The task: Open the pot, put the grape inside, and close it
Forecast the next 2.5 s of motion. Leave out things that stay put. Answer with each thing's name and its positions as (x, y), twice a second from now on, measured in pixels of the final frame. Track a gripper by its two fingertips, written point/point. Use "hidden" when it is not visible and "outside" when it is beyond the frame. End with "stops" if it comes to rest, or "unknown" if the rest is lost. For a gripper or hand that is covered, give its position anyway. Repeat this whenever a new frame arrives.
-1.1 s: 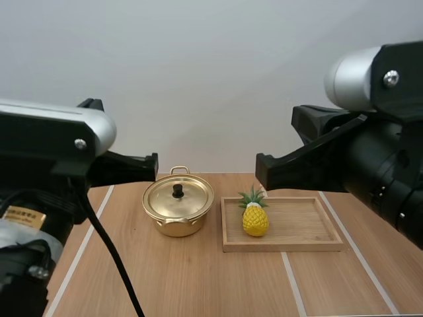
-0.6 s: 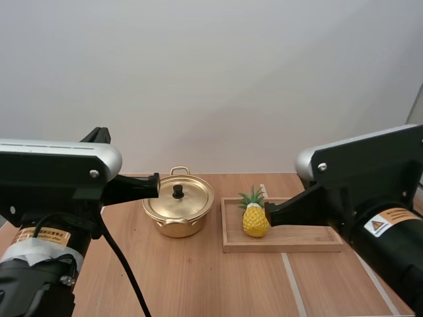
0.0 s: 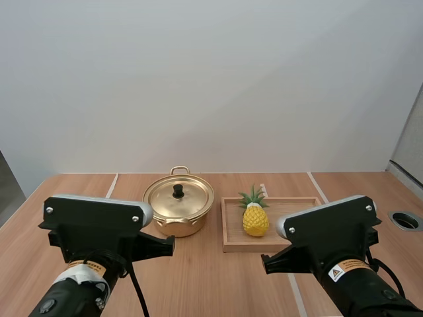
robot's left gripper: (132, 208)/(132, 208) (131, 215)/(131, 215) (133, 227)/(133, 227) stops
robot's right gripper: (297, 223)/(297, 223) (295, 234)/(295, 234) (293, 241)/(293, 241) stops

